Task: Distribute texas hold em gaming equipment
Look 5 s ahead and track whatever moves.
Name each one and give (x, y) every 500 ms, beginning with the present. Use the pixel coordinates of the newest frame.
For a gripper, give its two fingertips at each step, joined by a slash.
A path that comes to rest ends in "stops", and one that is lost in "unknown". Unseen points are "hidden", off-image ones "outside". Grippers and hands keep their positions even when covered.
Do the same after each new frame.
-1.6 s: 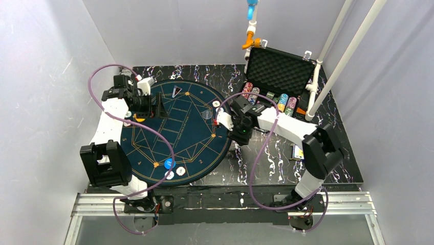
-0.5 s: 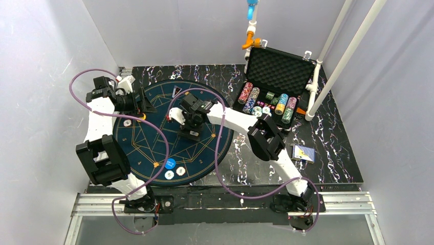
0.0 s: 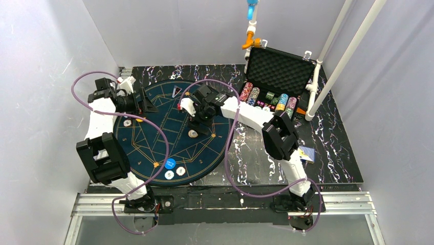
right gripper: (189, 127)/(206, 135) (188, 130)/(201, 135) (187, 132)/(197, 136) (188, 131)/(197, 135) (188, 131)/(198, 135) (195, 133)/(203, 137) (197, 132)/(207, 137) (199, 137)/(210, 144) (192, 138)/(205, 145) (198, 130)/(211, 137) (207, 121)/(218, 128)

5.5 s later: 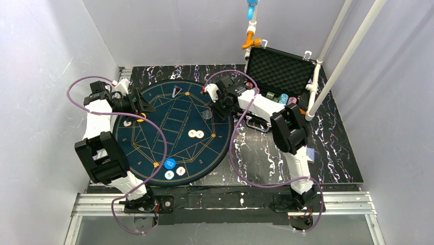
white poker chip: (200, 134) (200, 134) (200, 134) (200, 134) hidden hidden (183, 142) (167, 151) hidden hidden (160, 172)
left gripper: (154, 110)/(146, 99) (154, 110)/(146, 99) (154, 110)/(146, 99) (154, 110)/(146, 99) (154, 110)/(146, 99) (148, 113)/(146, 102) (137, 116)/(143, 105) stops
right gripper: (214, 113)/(224, 120) (213, 115)/(223, 122) (204, 124)/(215, 131) (194, 133)/(207, 139) (194, 134)/(205, 139) (191, 135)/(200, 140) (179, 141)/(188, 146) (163, 153)/(173, 158) (159, 165)/(169, 170) (157, 167)/(167, 172) (155, 169)/(165, 175)

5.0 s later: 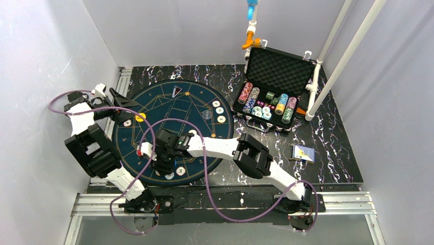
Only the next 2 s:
left gripper: (134, 116)/(139, 104) (134, 116)/(139, 104) (138, 116)/(143, 106) (165, 126)/(171, 125) (182, 133)/(189, 137)
right gripper: (155, 169)/(165, 175) (155, 170)/(169, 176) (175, 159)/(188, 164) (219, 136)/(228, 140) (245, 128)/(252, 131)

